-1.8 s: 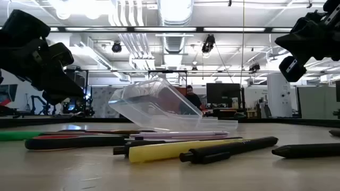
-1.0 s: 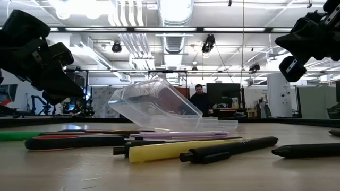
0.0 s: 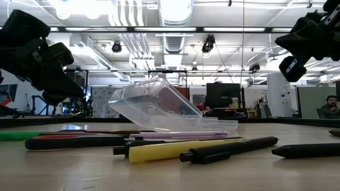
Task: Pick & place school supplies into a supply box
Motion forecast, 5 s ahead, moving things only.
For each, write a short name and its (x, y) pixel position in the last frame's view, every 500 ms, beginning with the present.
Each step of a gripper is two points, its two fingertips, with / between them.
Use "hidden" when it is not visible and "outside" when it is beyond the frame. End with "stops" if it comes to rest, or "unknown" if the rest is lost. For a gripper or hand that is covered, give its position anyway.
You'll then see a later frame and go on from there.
red and black scissors: (96, 141) (96, 141) (96, 141) (96, 141) (96, 141) (96, 141) (96, 141) (96, 141) (100, 141) (106, 141) (89, 112)
robot's right gripper: (277, 41)/(277, 41) (266, 41)/(266, 41) (254, 53)/(254, 53) (247, 33)/(247, 33) (237, 73)/(237, 73) (140, 31)/(148, 49) (43, 37)/(62, 57) (45, 87)/(58, 89) (66, 133)/(77, 129) (87, 158)/(95, 153) (83, 143)/(88, 141)

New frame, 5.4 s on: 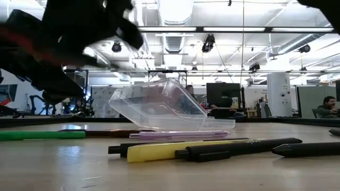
clear plastic supply box: (167, 108) (167, 108) (167, 108) (168, 113) (166, 113) (165, 113) (159, 113) (153, 114) (149, 114) stops
red and black scissors: (50, 52) (118, 21) (151, 95) (144, 111) (144, 115) (143, 118) (138, 120) (133, 122) (130, 123) stops
brown pen: (104, 134) (104, 134) (104, 134) (104, 134) (103, 134) (102, 134) (100, 134) (96, 134) stops
robot's left gripper: (80, 100)/(79, 98) (80, 100)/(79, 98) (80, 100)/(79, 98) (80, 100)/(79, 98) (80, 100)/(79, 98) (79, 101)/(80, 97) (79, 101)/(79, 97) (79, 93)/(80, 88) (82, 86)/(83, 81) (50, 69)/(48, 64) (11, 105)/(3, 102)
robot's right gripper: (51, 41)/(59, 47) (119, 25)/(123, 27) (148, 90)/(152, 91) (134, 108)/(141, 110) (131, 101)/(138, 103) (150, 112)/(154, 113) (123, 115)/(128, 117) (139, 90)/(144, 92) (155, 84)/(158, 85) (183, 86)/(184, 86) (194, 82)/(196, 83)

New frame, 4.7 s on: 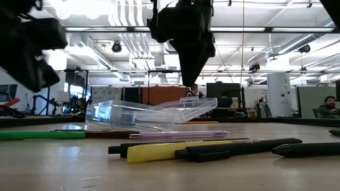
green pen: (35, 136) (35, 136) (35, 136) (33, 137) (50, 84) (91, 96) (114, 115) (118, 121) stops
robot's left gripper: (36, 87)/(32, 84) (12, 120)/outside (40, 132)/(20, 134) (16, 165)/(14, 166) (41, 86)/(40, 87) (112, 89)/(111, 89) (112, 107)/(106, 109) (111, 62)/(110, 61) (97, 70)/(101, 64) (92, 91)/(95, 86) (103, 80)/(107, 75)
robot's right gripper: (188, 85)/(190, 85) (200, 82)/(203, 83) (234, 95)/(235, 93) (252, 99)/(254, 98) (244, 99)/(246, 98) (233, 97)/(236, 96) (234, 98)/(237, 97) (218, 88)/(221, 89) (193, 87)/(193, 86) (196, 106)/(195, 104) (193, 117)/(191, 115)

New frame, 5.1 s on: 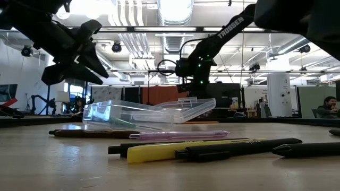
clear plastic supply box: (147, 114) (147, 114) (147, 114) (147, 114) (147, 114) (147, 114) (147, 114) (147, 114) (147, 114) (149, 114) (160, 115)
red and black scissors: (129, 124) (129, 124) (129, 124) (129, 124) (129, 124) (129, 124) (129, 124) (129, 124) (129, 124) (134, 125) (147, 126)
green pen: (119, 121) (119, 121) (119, 121) (119, 121) (119, 121) (119, 121) (119, 121) (120, 121) (121, 121) (127, 122) (147, 123)
orange pencil: (197, 123) (197, 123) (192, 109) (186, 91) (175, 77) (144, 78) (133, 104) (137, 118) (139, 125) (144, 126) (156, 127)
black pen: (91, 132) (91, 132) (91, 132) (91, 132) (91, 132) (91, 132) (91, 132) (91, 132) (91, 132) (100, 132) (115, 132)
robot's left gripper: (102, 80)/(107, 75) (102, 81)/(107, 76) (102, 81)/(107, 76) (102, 82)/(107, 76) (100, 83)/(104, 80) (90, 73)/(92, 69) (84, 79)/(87, 75) (75, 90)/(77, 87) (79, 100)/(81, 96) (103, 120)/(105, 115) (149, 125)/(155, 120)
robot's right gripper: (194, 119)/(192, 117) (195, 128)/(193, 126) (198, 129)/(198, 129) (191, 113)/(191, 114) (170, 80)/(170, 81) (135, 78)/(136, 78) (120, 100)/(121, 100) (120, 102)/(122, 104) (124, 95)/(132, 103) (158, 96)/(163, 99) (185, 93)/(187, 95)

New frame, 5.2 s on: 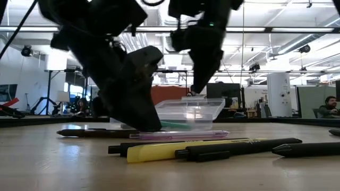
black pen: (337, 133) (337, 133) (337, 133) (327, 129) (276, 111) (225, 93) (182, 85) (168, 115) (166, 123) stops
black pen: (121, 132) (121, 132) (121, 132) (121, 132) (121, 132) (121, 132) (121, 132) (121, 132) (124, 132) (133, 132) (132, 132)
robot's left gripper: (147, 135)/(153, 132) (137, 110)/(141, 107) (126, 86)/(129, 81) (116, 100)/(118, 98) (104, 98)/(104, 98) (76, 96)/(77, 93) (84, 87)/(85, 80) (92, 85)/(93, 79) (106, 115)/(104, 114) (113, 144)/(109, 147) (106, 138)/(106, 139)
robot's right gripper: (196, 91)/(198, 92) (228, 85)/(228, 88) (316, 107)/(324, 109) outside outside (273, 130)/(274, 131) (177, 89)/(177, 89) (163, 108)/(169, 111) (181, 75)/(186, 77) (194, 67)/(199, 69) (212, 67)/(217, 66)

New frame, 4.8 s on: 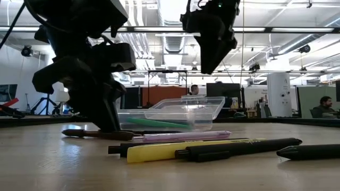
black pen: (142, 132) (139, 131) (158, 129) (162, 129) (159, 131) (144, 132) (145, 101) (156, 105) (159, 124) stops
brown pen: (101, 135) (93, 135) (87, 136) stops
robot's left gripper: (107, 147)/(105, 147) (113, 83)/(113, 82) (132, 71)/(132, 71) (162, 89)/(153, 88) (178, 120)/(166, 121) (157, 140)/(156, 140) (166, 67)/(165, 66) (174, 102)/(173, 103) (163, 68)/(161, 63) (148, 46)/(148, 37) (149, 43)/(149, 33)
robot's right gripper: (204, 73)/(209, 74) (234, 62)/(238, 62) (295, 88)/(297, 90) (304, 95)/(305, 99) (303, 96)/(304, 99) (296, 96)/(298, 98) (289, 95)/(291, 97) (281, 93)/(284, 95) outside/(338, 93) outside outside

